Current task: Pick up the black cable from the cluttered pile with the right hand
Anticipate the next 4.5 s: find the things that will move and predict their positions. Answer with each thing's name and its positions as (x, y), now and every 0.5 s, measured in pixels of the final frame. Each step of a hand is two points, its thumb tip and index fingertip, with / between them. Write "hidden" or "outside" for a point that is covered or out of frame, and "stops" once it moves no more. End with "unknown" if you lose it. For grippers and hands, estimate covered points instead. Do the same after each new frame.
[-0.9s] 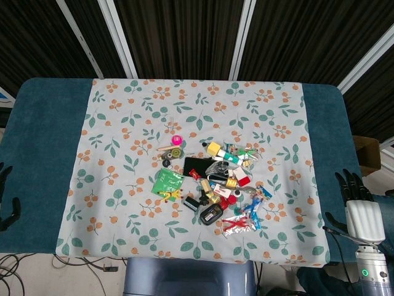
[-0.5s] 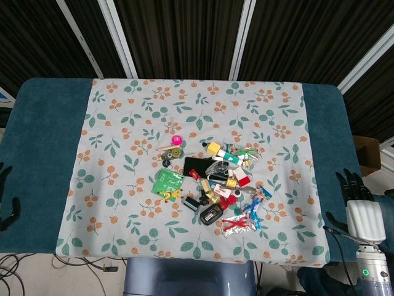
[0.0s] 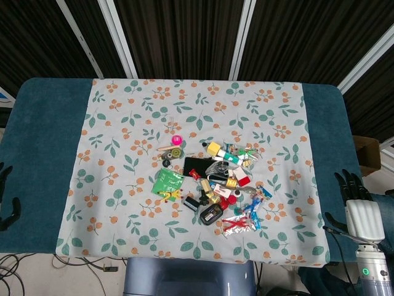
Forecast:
small yellow-gold packet: (213, 197) (213, 197) (213, 197) (213, 197) (213, 197) (213, 197) (213, 197) (213, 198) (215, 185) (234, 163)
right robot hand: (326, 213)/(335, 173) (300, 215)/(303, 175) (256, 200)/(249, 169) (225, 204)/(214, 178) (218, 206)/(208, 185) (216, 205)/(208, 187) (216, 204)/(209, 190) (215, 203)/(211, 193) (218, 190)/(213, 180) (236, 169)/(232, 157)

